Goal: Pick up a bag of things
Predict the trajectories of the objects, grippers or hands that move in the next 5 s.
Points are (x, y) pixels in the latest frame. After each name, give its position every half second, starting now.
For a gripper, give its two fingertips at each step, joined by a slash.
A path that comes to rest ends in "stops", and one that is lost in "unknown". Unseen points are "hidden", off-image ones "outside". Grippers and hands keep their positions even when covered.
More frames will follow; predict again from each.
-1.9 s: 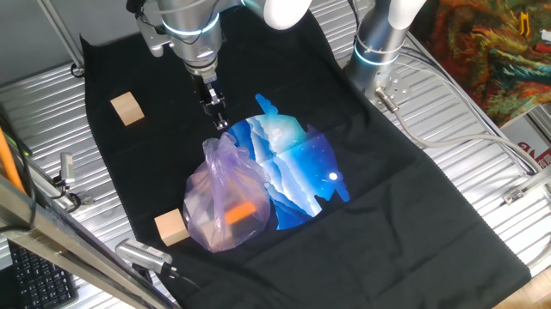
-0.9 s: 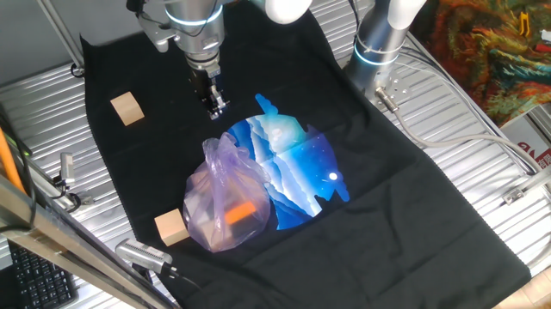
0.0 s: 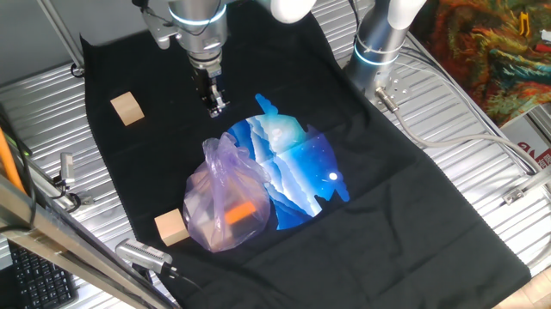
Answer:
gripper: (212, 115)/(212, 115) (190, 114)/(190, 114) (177, 122)/(177, 122) (187, 130)/(187, 130) (186, 132)/(184, 130) (186, 144)/(175, 129) (192, 155)/(170, 124) (193, 163)/(172, 130) (194, 170)/(175, 139) (198, 175)/(181, 145) (199, 177)/(180, 143)

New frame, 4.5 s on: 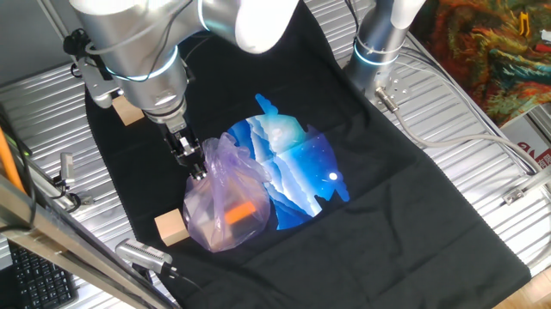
gripper: (198, 175)/(181, 145) (199, 177)/(180, 143) (199, 176)/(180, 143) (198, 177)/(180, 143) (200, 174)/(181, 148) (201, 173)/(178, 150) (202, 173)/(178, 149) (205, 179)/(183, 154) (217, 183)/(195, 158) (225, 181)/(203, 157) (230, 178)/(208, 154)

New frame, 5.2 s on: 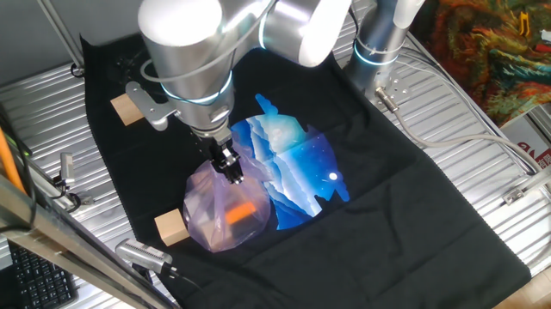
gripper: (231, 179)/(209, 155) (235, 177)/(213, 153) (235, 177)/(214, 153) (238, 177)/(217, 153) (240, 177)/(219, 154) stops

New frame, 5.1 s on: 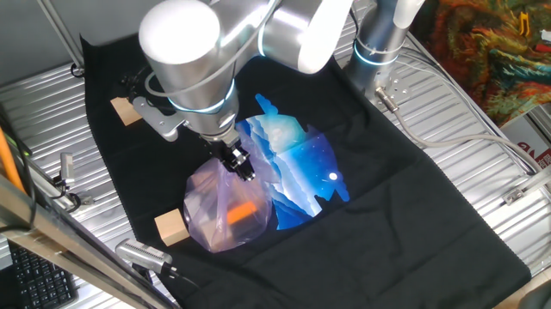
gripper: (243, 176)/(219, 154) (244, 179)/(220, 157) (247, 177)/(224, 156) (246, 178)/(224, 158) (244, 177)/(227, 162) (242, 176)/(230, 165) (236, 172)/(235, 171) (235, 171)/(235, 171) (232, 171)/(232, 171) stops

